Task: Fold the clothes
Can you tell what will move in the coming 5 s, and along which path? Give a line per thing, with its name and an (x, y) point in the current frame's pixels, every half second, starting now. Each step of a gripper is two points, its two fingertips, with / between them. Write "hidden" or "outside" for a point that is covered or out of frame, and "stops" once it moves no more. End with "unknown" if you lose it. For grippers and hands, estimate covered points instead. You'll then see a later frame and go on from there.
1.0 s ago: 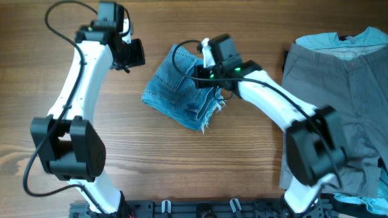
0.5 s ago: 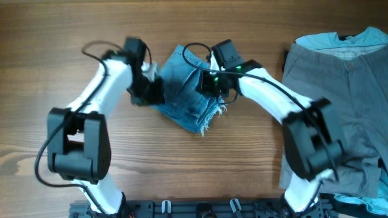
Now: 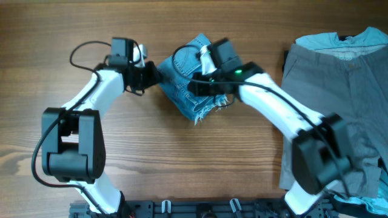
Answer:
blue denim shorts: (195, 78) (194, 78) (196, 78) (199, 77) (204, 75) (198, 85) (121, 63) (88, 56) stops
robot's left gripper: (158, 79)/(163, 77) (151, 101)/(172, 88) (161, 97)/(180, 85) (166, 105)/(185, 91) (187, 86)/(199, 75) (180, 93)/(182, 91) (81, 49)/(82, 47) (72, 84)/(72, 59) (80, 64)/(104, 56) (110, 94)/(146, 101) (110, 93)/(146, 100)
robot's right gripper: (188, 89)/(192, 89) (180, 109)/(184, 109) (206, 68)/(215, 68) (214, 87)/(215, 87) (214, 87)/(215, 87) (222, 95)/(223, 95) (234, 79)/(237, 79) (237, 86)/(238, 86) (253, 80)/(260, 79) (275, 108)/(316, 93) (274, 119)/(313, 105)

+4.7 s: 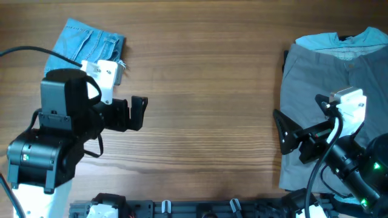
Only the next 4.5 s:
robot's left gripper: (110, 93)/(146, 101) (110, 93)/(146, 100) (109, 93)/(145, 100) (109, 93)/(145, 100) (109, 93)/(145, 100) (99, 85)/(137, 91) (91, 105)/(126, 105) (104, 114)/(134, 115) stops
robot's right gripper: (274, 110)/(315, 96) (268, 106)/(309, 87) (246, 129)/(276, 116) (247, 123)/(279, 108) (244, 126)/(274, 111) stops

